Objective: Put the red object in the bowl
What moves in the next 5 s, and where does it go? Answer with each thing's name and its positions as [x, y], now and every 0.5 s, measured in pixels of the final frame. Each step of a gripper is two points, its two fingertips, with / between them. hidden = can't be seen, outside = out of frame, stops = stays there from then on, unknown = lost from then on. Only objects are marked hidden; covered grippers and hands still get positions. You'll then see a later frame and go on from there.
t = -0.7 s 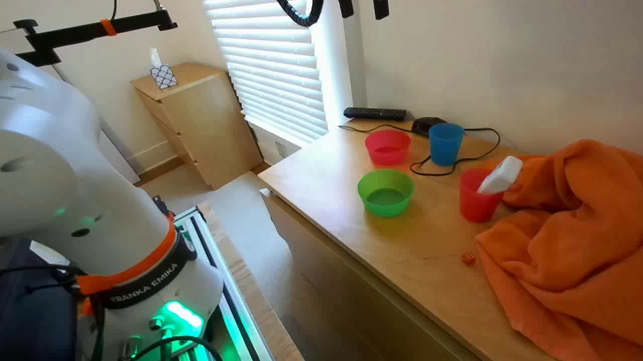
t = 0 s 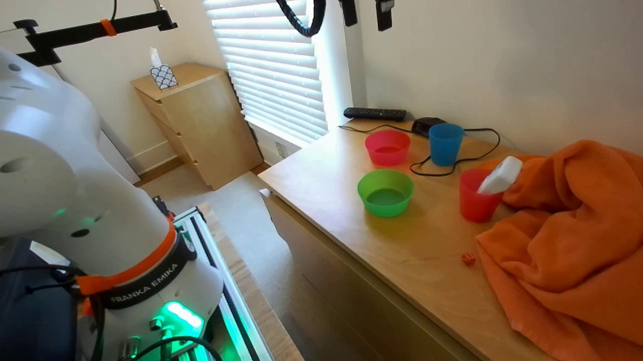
black robot gripper: [351, 25]/[385, 30] [361, 73]/[392, 89] [371, 121]/[399, 148] [381, 164]/[407, 201] [387, 194]/[422, 233] [395, 225]/[448, 259] [403, 244]/[459, 282] [426, 254]/[472, 288] [439, 254]/[474, 282] [445, 248]/[470, 272] [448, 251]/[471, 277]

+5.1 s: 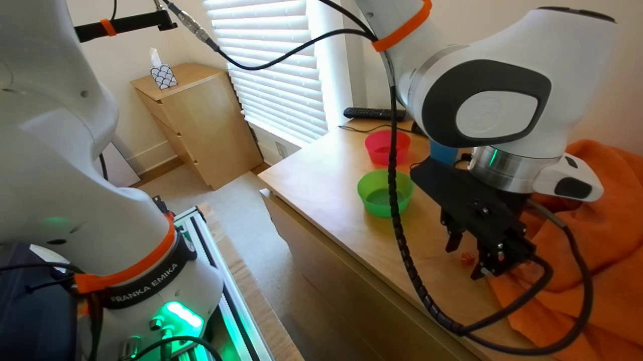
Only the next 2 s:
small red die: [468, 259] [468, 259] [469, 234] [416, 165] [379, 162]
black robot gripper: [449, 251]/[473, 279] [461, 259]/[472, 270] [463, 237]/[475, 243] [412, 170]/[423, 171] [375, 168]/[385, 167]

